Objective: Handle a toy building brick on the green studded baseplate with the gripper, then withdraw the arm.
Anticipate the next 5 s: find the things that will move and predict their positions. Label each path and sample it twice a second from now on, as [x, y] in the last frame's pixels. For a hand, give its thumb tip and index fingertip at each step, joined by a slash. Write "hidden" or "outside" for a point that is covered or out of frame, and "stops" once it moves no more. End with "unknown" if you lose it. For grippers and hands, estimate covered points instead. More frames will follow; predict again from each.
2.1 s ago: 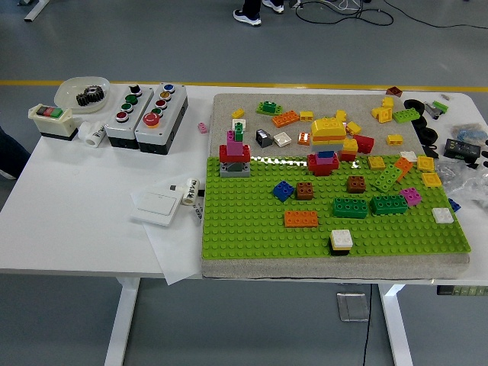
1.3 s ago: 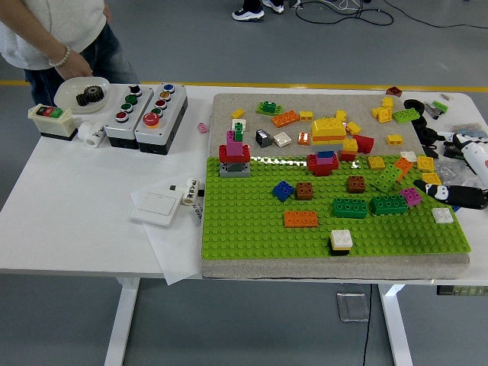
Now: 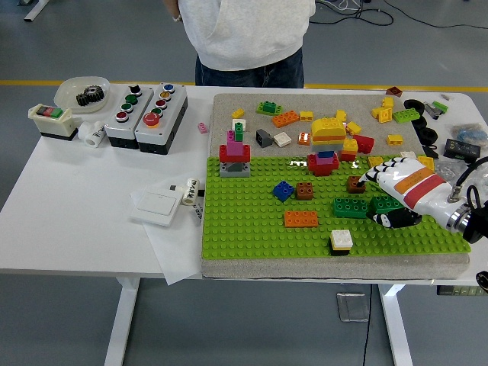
five-fingered robot hand: [368, 215]/[358, 185] [355, 217]/[348, 189] [355, 219]/[349, 190] [354, 218]/[350, 189] [353, 219]/[350, 190] [352, 218]/[349, 192] [353, 219]/[351, 195] [352, 219]/[352, 196] [352, 219]/[354, 200] [348, 217]/[352, 199] [349, 211]/[353, 193]

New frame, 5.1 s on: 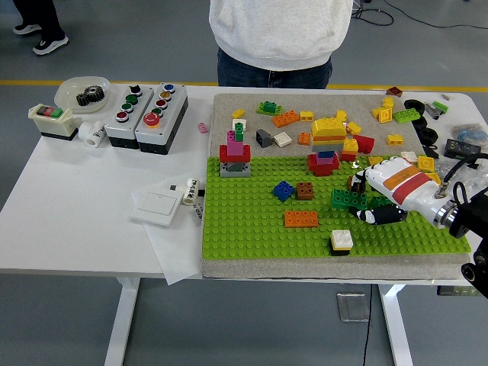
dark green 2x4 brick: [349, 200] [352, 204] [350, 213] [350, 221] [348, 226] [344, 230] stops
five-fingered robot hand: [349, 210]/[354, 191] [353, 214]/[357, 195] [352, 223]/[355, 204] [351, 231]/[353, 212] [349, 236]/[351, 217] [346, 240]/[347, 220] stops
human hand (bead bracelet) on the left: outside [199, 66]/[206, 74] [198, 77]/[200, 84] [198, 84]/[196, 91] stops
human hand (black watch) on the right: outside [392, 69]/[382, 75] [407, 83]/[401, 88] [418, 92]/[414, 98] stops

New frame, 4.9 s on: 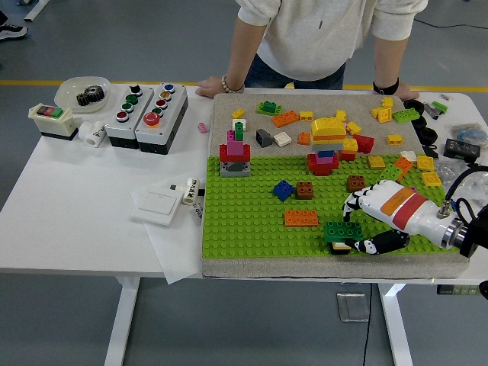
five-fingered robot hand: [345, 242]/[345, 221] [347, 242]/[344, 220] [348, 243]/[343, 219] [348, 244]/[337, 209] [341, 232]/[330, 195] [327, 205]/[328, 192] [327, 233]/[332, 214] [330, 244]/[335, 223] [339, 244]/[342, 224] [338, 249]/[342, 228] [339, 250]/[342, 230]

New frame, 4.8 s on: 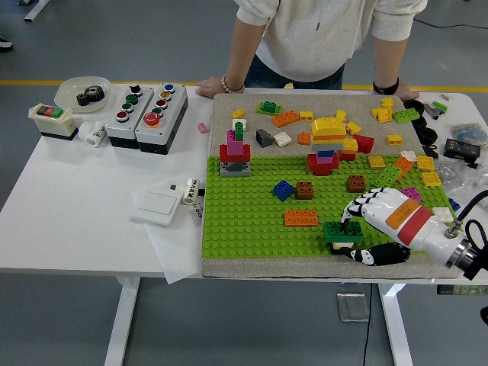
robot's right hand: [342, 228] [342, 229] [343, 232] [344, 234] [344, 237] [345, 238] [344, 235] [344, 227] [341, 229] [342, 233] [342, 236]

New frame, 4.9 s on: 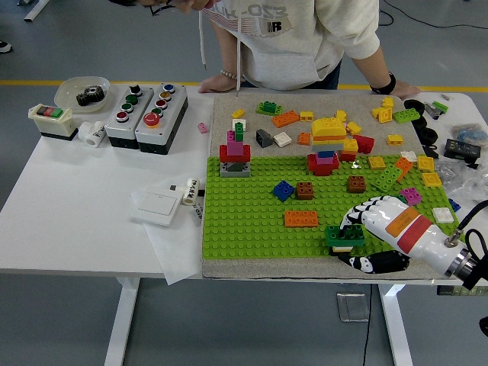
five-fingered robot hand: [338, 256]/[342, 236] [338, 256]/[342, 236] [338, 257]/[342, 238] [339, 258]/[343, 239] [339, 256]/[343, 238] [339, 250]/[345, 231] [342, 252]/[348, 234] [342, 253]/[348, 235] [342, 254]/[347, 236] [343, 250]/[348, 233] [362, 206]/[366, 189]
human hand (bead bracelet) on the left: [201, 85]/[199, 91] [201, 85]/[200, 91] [201, 85]/[200, 91] [201, 85]/[200, 91] [200, 85]/[199, 91] [199, 85]/[198, 92] [198, 84]/[199, 92] [200, 84]/[203, 92] [216, 84]/[218, 90] [219, 84]/[226, 89] [218, 84]/[226, 89]
human hand (black watch) on the right: [420, 90]/[415, 95] [420, 90]/[415, 95] [421, 90]/[415, 95] [421, 90]/[415, 95] [412, 85]/[408, 91] [377, 67]/[380, 74] outside [340, 101]/[345, 107] [338, 106]/[344, 110] stops

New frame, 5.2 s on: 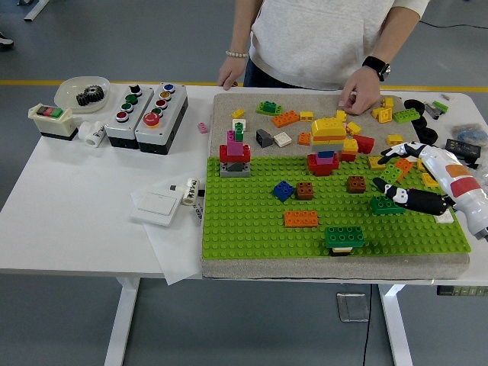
five-fingered robot hand: [374, 180]/[378, 162] [422, 133]/[432, 113] [456, 121]/[458, 106] [465, 118]/[463, 106] [471, 116]/[467, 105] [480, 118]/[474, 104] [461, 127]/[464, 118] [444, 140]/[454, 129] [437, 147]/[457, 127] [431, 157]/[454, 123] [428, 162]/[454, 124]
human hand (bead bracelet) on the left: [219, 84]/[226, 89] [188, 65]/[195, 75] [89, 23]/[95, 32] [9, 11]/[14, 21] outside outside outside outside outside outside outside
human hand (black watch) on the right: [339, 104]/[345, 109] [332, 82]/[335, 89] [212, 36]/[217, 43] outside outside outside outside outside outside outside outside

